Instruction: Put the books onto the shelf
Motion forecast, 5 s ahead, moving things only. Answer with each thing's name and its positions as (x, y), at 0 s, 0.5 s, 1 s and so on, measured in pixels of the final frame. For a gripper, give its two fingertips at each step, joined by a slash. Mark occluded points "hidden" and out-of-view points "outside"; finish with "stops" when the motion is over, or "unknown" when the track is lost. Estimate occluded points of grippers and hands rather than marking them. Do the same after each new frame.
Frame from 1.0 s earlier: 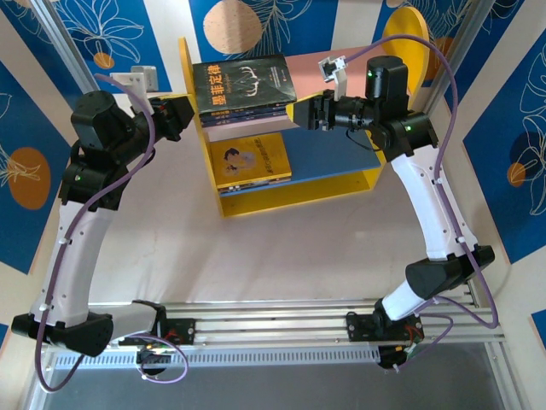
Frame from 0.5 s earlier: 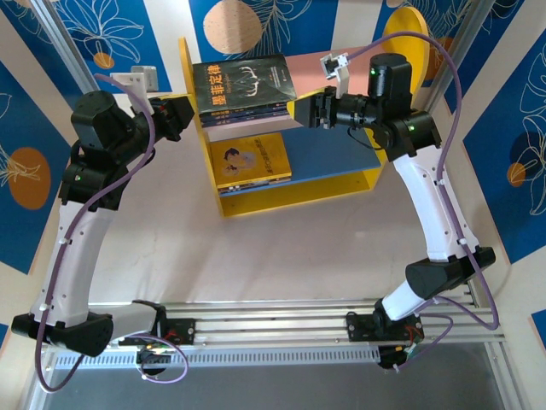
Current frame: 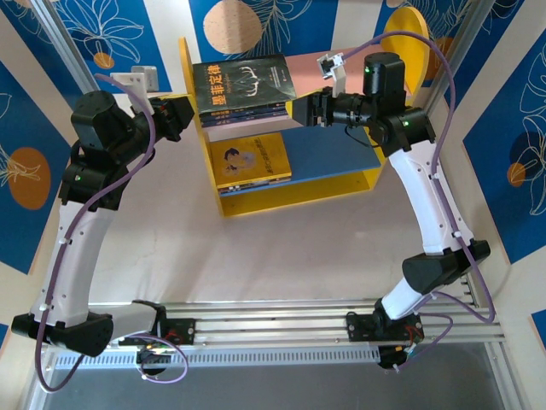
robot's left gripper: (187, 97)/(192, 97) (187, 98)/(192, 99) (187, 98)/(192, 99) (186, 99)/(191, 99) (186, 99)/(191, 99) (185, 100)/(190, 101) (171, 121)/(177, 121) (158, 157)/(175, 156) (135, 148)/(174, 146) (127, 163)/(164, 157) (137, 190)/(168, 185)
robot's right gripper: (287, 106)/(299, 100) (286, 105)/(297, 99) (285, 103)/(296, 97) (284, 104)/(295, 98) (286, 102)/(298, 96) (297, 98)/(310, 93) (308, 129)/(323, 123) (319, 169)/(342, 164) (349, 163)/(381, 164) (369, 164)/(401, 172) (369, 166)/(399, 177)

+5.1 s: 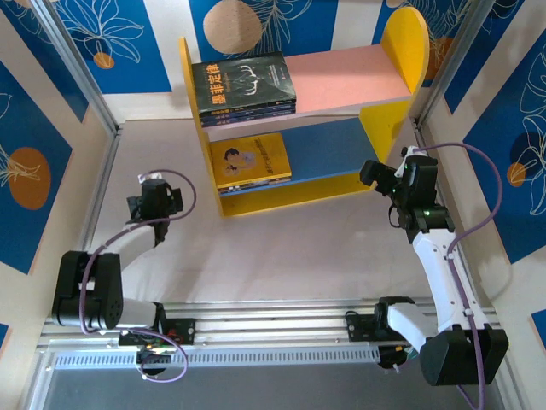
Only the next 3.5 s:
robot's left gripper: (139, 199)/(170, 193) (154, 199)/(183, 197) (159, 196)/(188, 197) stops
robot's right gripper: (370, 166)/(400, 178) (369, 166)/(399, 175) (356, 174)/(386, 176) (346, 184)/(374, 183) (353, 189)/(378, 188) (343, 180)/(367, 178) (341, 194)/(366, 192) (343, 192)/(369, 191)

